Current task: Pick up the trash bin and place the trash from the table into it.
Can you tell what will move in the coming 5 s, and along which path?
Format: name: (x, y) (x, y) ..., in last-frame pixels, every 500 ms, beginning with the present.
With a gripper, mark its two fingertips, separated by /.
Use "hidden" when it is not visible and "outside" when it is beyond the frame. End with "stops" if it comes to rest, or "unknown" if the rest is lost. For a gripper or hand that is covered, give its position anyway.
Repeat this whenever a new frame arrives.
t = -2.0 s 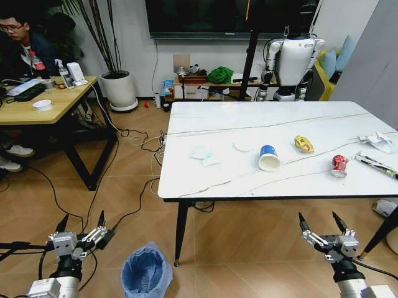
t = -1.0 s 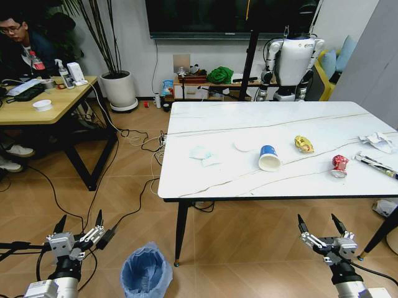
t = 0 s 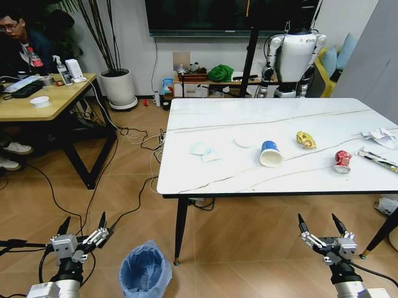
trash bin with blue liner: (146, 272) (144, 271) (144, 269) (142, 268) (142, 267) (141, 266) (140, 265) (139, 264) (137, 263) stops
blue and white paper cup: (271, 154) (272, 150) (274, 145) (275, 141) (277, 137) (279, 132) (281, 127) (284, 122) (285, 117) (288, 111) (290, 105)
robot's left gripper: (70, 219)/(102, 214) (72, 220)/(103, 216) (72, 224)/(103, 220) (73, 230)/(104, 225) (74, 231)/(105, 226) (74, 233)/(104, 228) (73, 234)/(103, 229) (73, 233)/(104, 228) (74, 239)/(104, 233) (76, 242)/(105, 237) (75, 245)/(104, 240)
robot's right gripper: (330, 214)/(301, 216) (329, 215)/(300, 216) (326, 216)/(298, 218) (325, 217)/(297, 219) (324, 217)/(296, 219) (320, 218)/(292, 219) (316, 218)/(288, 220) (313, 219)/(286, 222) (311, 219)/(285, 222) (311, 222)/(284, 225) (305, 222)/(279, 225)

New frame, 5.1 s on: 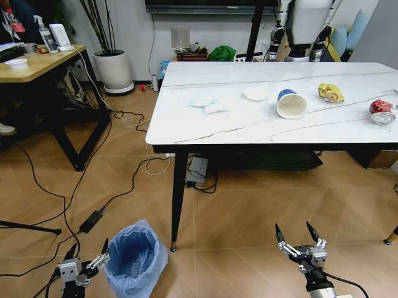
trash bin with blue liner: (136, 261) (135, 260) (134, 259) (134, 258) (134, 258) (134, 258) (134, 258) (140, 261) (153, 266) (166, 262) (179, 258)
blue and white paper cup: (290, 104) (293, 99) (295, 95) (296, 92) stops
robot's left gripper: (77, 246)/(105, 240) (78, 247)/(106, 241) (79, 248)/(107, 243) (85, 253)/(111, 246) (92, 261)/(116, 252) (96, 259)/(111, 253) (104, 258)/(107, 256) (108, 257)/(108, 257) (126, 249)/(126, 249) (135, 239)/(135, 239) (148, 235)/(148, 235)
robot's right gripper: (304, 222)/(278, 225) (303, 223)/(277, 226) (300, 224)/(275, 228) (298, 227)/(273, 231) (298, 229)/(273, 234) (298, 230)/(273, 235) (298, 229)/(273, 234) (298, 229)/(272, 234) (296, 229)/(271, 235) (296, 231)/(270, 237) (298, 234)/(273, 240)

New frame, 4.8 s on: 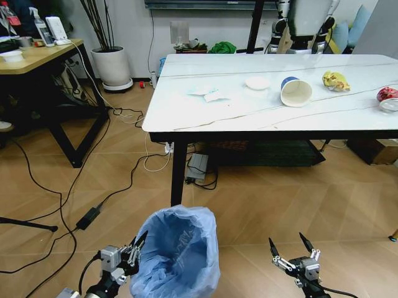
trash bin with blue liner: (175, 256) (184, 261) (190, 266) stops
blue and white paper cup: (296, 91) (296, 91) (296, 91) (292, 99) (290, 106) (287, 111) (285, 117) (283, 123) (280, 129) (279, 133) (277, 138)
robot's left gripper: (145, 233)/(145, 233) (153, 237)/(154, 237) (160, 242)/(160, 242) stops

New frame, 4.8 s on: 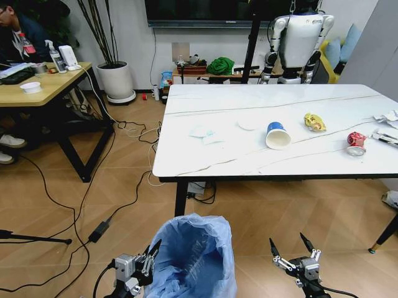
blue and white paper cup: (277, 136) (276, 140) (274, 145) (272, 149) (271, 153) (269, 156) (268, 160) (267, 163) (266, 165) (265, 166) (264, 168)
robot's left gripper: (158, 242)/(158, 242) (158, 242)/(158, 243) (158, 243)/(158, 243) (158, 243)/(158, 243) (158, 243)/(158, 243) (158, 244)/(158, 244) (158, 244)/(158, 244) (157, 244)/(158, 244) (157, 243)/(157, 243) (150, 241)/(151, 242) (150, 246)/(151, 246)
robot's right gripper: (298, 234)/(272, 240) (299, 232)/(273, 237) (300, 230)/(274, 232) (303, 230)/(277, 232) (302, 229)/(276, 231) (302, 229)/(275, 232) (302, 227)/(276, 230) (303, 227)/(276, 230) (302, 227)/(276, 230) (301, 228)/(275, 231) (318, 206)/(291, 209)

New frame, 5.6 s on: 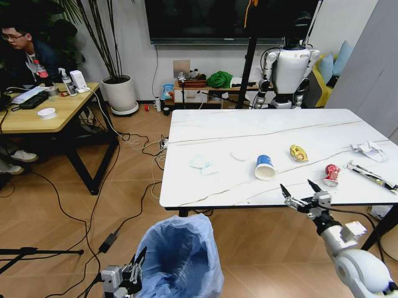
trash bin with blue liner: (178, 263) (179, 264) (180, 264) (179, 262) (182, 262) (190, 262) (199, 261) (208, 261) (207, 260) (200, 257) (193, 255)
blue and white paper cup: (264, 168) (264, 168) (264, 168) (264, 168) (266, 167) (258, 184) (242, 212) (225, 240) (215, 251) (208, 249) (201, 248)
robot's left gripper: (143, 250)/(144, 250) (143, 257)/(143, 257) (142, 263)/(142, 263) (141, 258)/(141, 258) (143, 257)/(143, 257) (154, 258)/(155, 258) (165, 252)/(165, 252) (171, 251)/(172, 251) (181, 252)/(181, 252) (167, 247)/(167, 247) (152, 243)/(153, 243)
robot's right gripper: (304, 180)/(282, 185) (284, 175)/(265, 179) (283, 167)/(264, 171) (274, 165)/(264, 167) (271, 166)/(271, 166) (283, 162)/(283, 162) (261, 171)/(261, 171) (232, 237)/(232, 237) (232, 245)/(232, 245) (230, 232)/(230, 232) (213, 236)/(212, 236)

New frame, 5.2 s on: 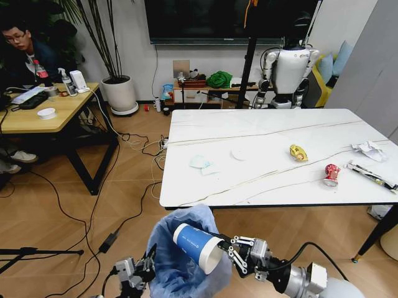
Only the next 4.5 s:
trash bin with blue liner: (190, 255) (194, 258) (193, 260) (199, 259) (199, 259) (186, 256) (184, 257) (183, 257) stops
blue and white paper cup: (198, 247) (207, 250) (211, 254) (210, 260) (201, 276) (187, 271) (187, 273) (186, 273) stops
robot's left gripper: (155, 246)/(155, 246) (164, 250)/(164, 250) (152, 253)/(152, 253) (165, 253)/(165, 253) (165, 253)/(165, 253) (152, 251)/(152, 251) (149, 253)/(149, 253) (148, 254)/(148, 254) stops
robot's right gripper: (211, 237)/(211, 237) (221, 242)/(221, 242) (221, 245)/(220, 245) (221, 247)/(220, 249) (230, 230)/(221, 251) (269, 168)/(250, 182) (255, 154)/(238, 163) (242, 150)/(227, 158) (243, 153)/(229, 161) (244, 151)/(230, 159)

